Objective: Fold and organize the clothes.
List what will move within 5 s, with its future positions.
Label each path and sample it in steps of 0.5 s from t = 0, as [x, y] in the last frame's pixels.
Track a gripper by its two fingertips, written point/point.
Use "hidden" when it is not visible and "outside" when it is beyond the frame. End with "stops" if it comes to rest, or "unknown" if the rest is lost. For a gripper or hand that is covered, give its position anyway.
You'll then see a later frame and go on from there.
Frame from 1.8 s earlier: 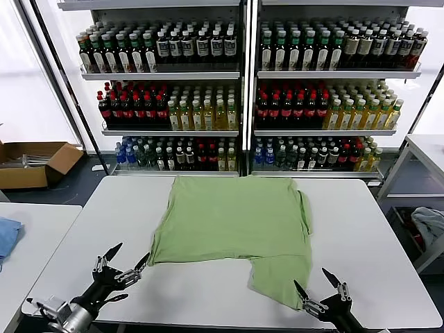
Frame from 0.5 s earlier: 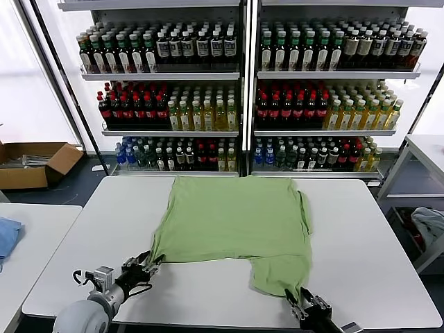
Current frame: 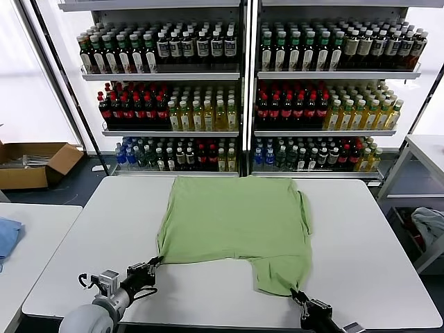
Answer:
green polo shirt: [237, 225] [236, 228] [236, 240] [237, 235] [237, 229] [233, 220] [232, 219] [232, 219] [234, 220] [233, 233] [226, 262]
robot's left gripper: [161, 262]/[162, 262] [160, 263]/[161, 263] [151, 271]/[153, 272] [157, 263]/[159, 263] [162, 229]/[163, 229] [160, 218]/[162, 218] [144, 225]/[160, 225] [150, 239]/[168, 239] [156, 245]/[162, 245] [151, 266]/[152, 266] [132, 305]/[135, 305]
robot's right gripper: [292, 286]/[291, 287] [293, 295]/[291, 296] [298, 306]/[296, 307] [301, 271]/[299, 271] [303, 225]/[302, 225] [295, 212]/[289, 212] [309, 227]/[288, 231] [310, 245]/[293, 248] [306, 252]/[303, 252] [310, 271]/[307, 272] [314, 292]/[305, 294]

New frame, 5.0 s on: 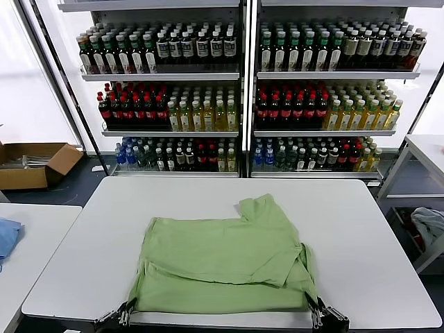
green polo shirt: [226, 262] [225, 263] [225, 264] [225, 264] [225, 264] [225, 264] [225, 264] [225, 267] [224, 273] [225, 283] [225, 283]
robot's left gripper: [132, 305]/[135, 305] [107, 281]/[129, 282] [123, 239]/[147, 242] [139, 219]/[161, 222] [147, 220]/[168, 223] [157, 222]/[167, 223] [160, 217]/[161, 217] [156, 212]/[157, 212] [148, 234]/[149, 234] [142, 262]/[147, 263] [116, 263]/[140, 264]
robot's right gripper: [314, 292]/[305, 294] [321, 254]/[295, 261] [302, 212]/[279, 219] [288, 200]/[268, 206] [278, 203]/[262, 208] [268, 205]/[263, 206] [268, 199]/[266, 199] [278, 202]/[277, 202] [293, 235]/[292, 235] [315, 258]/[305, 260] [378, 247]/[350, 247]

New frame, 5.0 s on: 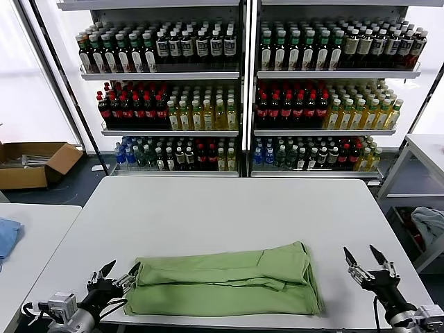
green polo shirt: [225, 283] [225, 283] [220, 282] [197, 278] [157, 269] [131, 262] [150, 267] [157, 269] [160, 270] stops
robot's left gripper: [116, 263]/[140, 264] [124, 277]/[152, 275] [143, 286]/[158, 285] [142, 278]/[144, 278] [66, 237]/[68, 237] [78, 213]/[79, 213] [157, 241]/[159, 241] [191, 265]/[202, 267] [160, 248]/[185, 250] [112, 251]/[138, 253] [119, 256]/[141, 258]
robot's right gripper: [378, 247]/[350, 247] [392, 245]/[362, 243] [397, 247]/[367, 244] [397, 248]/[367, 243] [399, 248]/[369, 244] [399, 250]/[368, 246] [400, 253]/[369, 248] [400, 253]/[369, 248] [399, 254]/[368, 250] stops

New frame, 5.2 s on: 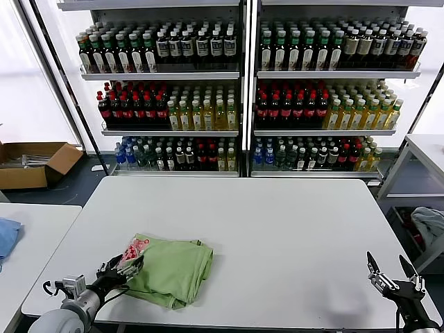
green polo shirt: [164, 270] [166, 271] [146, 269] [90, 253] [93, 250] [136, 257] [178, 263] [187, 264] [186, 264] [190, 264] [226, 261]
robot's left gripper: [123, 258]/[143, 259] [133, 259]/[139, 259] [111, 253]/[114, 253] [36, 222]/[39, 221] [105, 232]/[107, 232] [191, 253]/[196, 254] [222, 247]/[240, 248] [177, 223]/[202, 224] [139, 219]/[167, 220] [126, 221]/[156, 221] [124, 224]/[154, 222]
robot's right gripper: [398, 256]/[367, 252] [398, 256]/[367, 252] [399, 256]/[369, 251] [401, 250]/[370, 246] [406, 249]/[375, 245] [401, 250]/[370, 247] [371, 246]/[340, 247] [283, 249]/[258, 255] [227, 262]/[204, 273] [215, 267]/[205, 273] [257, 262]/[255, 264]

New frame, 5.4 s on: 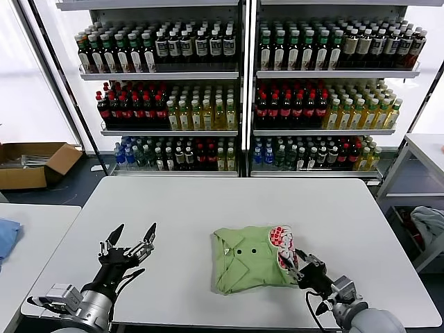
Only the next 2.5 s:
robot's left gripper: [125, 226]/[155, 224] [128, 230]/[158, 229] [123, 238]/[153, 236] [120, 241]/[149, 239] [114, 239]/[143, 239] [111, 238]/[141, 239]
robot's right gripper: [291, 250]/[281, 257] [296, 236]/[272, 247] [267, 242]/[243, 250] [269, 228]/[244, 236] [330, 221]/[302, 224] [368, 237]/[337, 238]

